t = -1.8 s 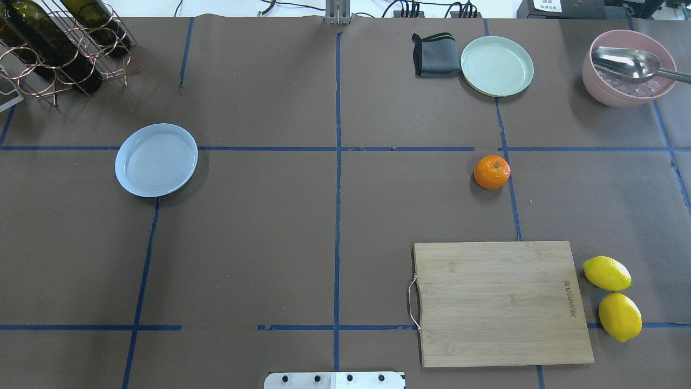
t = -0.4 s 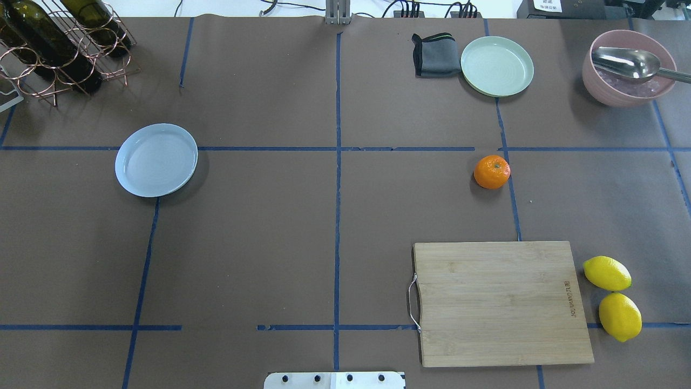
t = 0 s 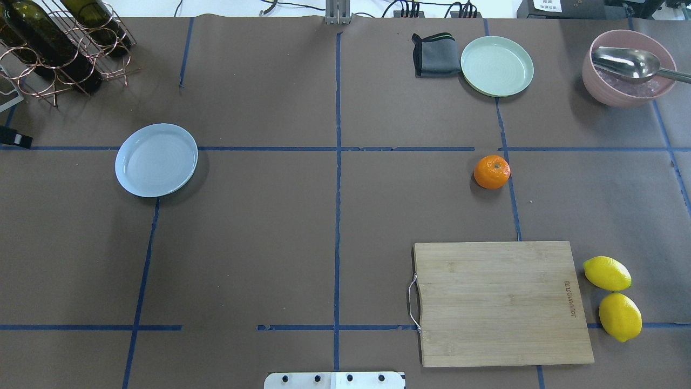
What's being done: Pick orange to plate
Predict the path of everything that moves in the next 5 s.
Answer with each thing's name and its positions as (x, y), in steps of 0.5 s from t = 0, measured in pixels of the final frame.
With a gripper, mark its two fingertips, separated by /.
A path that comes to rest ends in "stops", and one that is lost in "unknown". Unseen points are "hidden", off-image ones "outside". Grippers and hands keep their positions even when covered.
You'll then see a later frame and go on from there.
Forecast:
light blue plate: (157, 160) (157, 160) (158, 160) (159, 160) (172, 154) (218, 141) (293, 151) (334, 171) stops
robot's left gripper: outside/(31, 143) (78, 162)/(103, 159) (111, 167)/(132, 164) (116, 170)/(134, 167) (129, 167)/(130, 166) (177, 145)/(178, 145) (270, 168)/(271, 167) (297, 182)/(298, 182) (278, 186)/(300, 182) (166, 134)/(206, 144) outside/(15, 119)
robot's right gripper: outside outside outside outside outside outside outside outside outside outside (674, 130)/outside

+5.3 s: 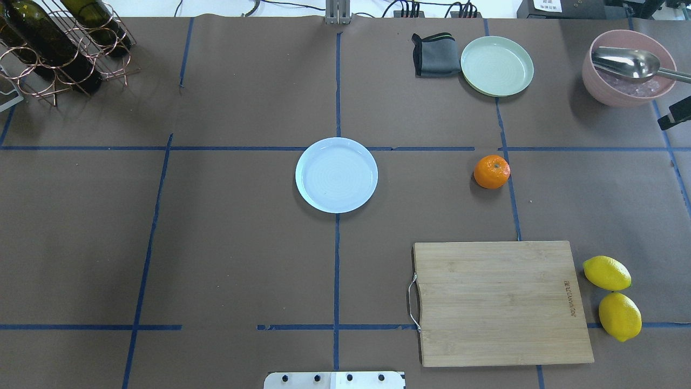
orange: (491, 172) (491, 172) (491, 172) (491, 172) (491, 172) (491, 172) (488, 172) (439, 160) (366, 156) (342, 166) (341, 170)
robot's right gripper: (662, 125)/outside (623, 127)/(661, 116) (529, 130)/(566, 120) (472, 153)/(508, 143) (474, 162)/(509, 151) (473, 172)/(507, 161) (472, 175)/(500, 166) (427, 158)/(456, 152) (341, 151)/(373, 149) (329, 167)/(359, 164) (324, 171)/(356, 169)

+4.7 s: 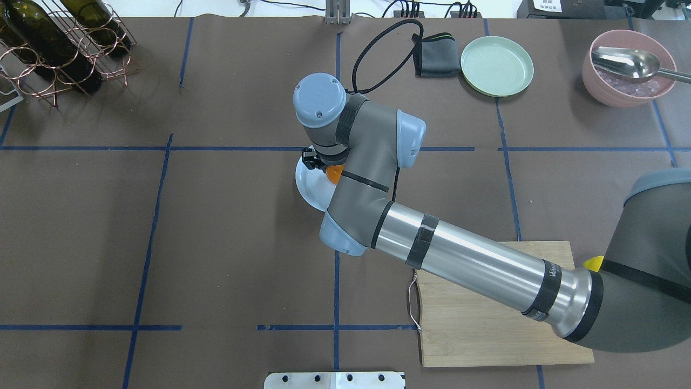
robot's right gripper: (327, 170)/(357, 167) (316, 165)/(354, 164) (342, 97)/(386, 98) (494, 43)/(539, 35) (686, 69)/outside outside outside outside stops

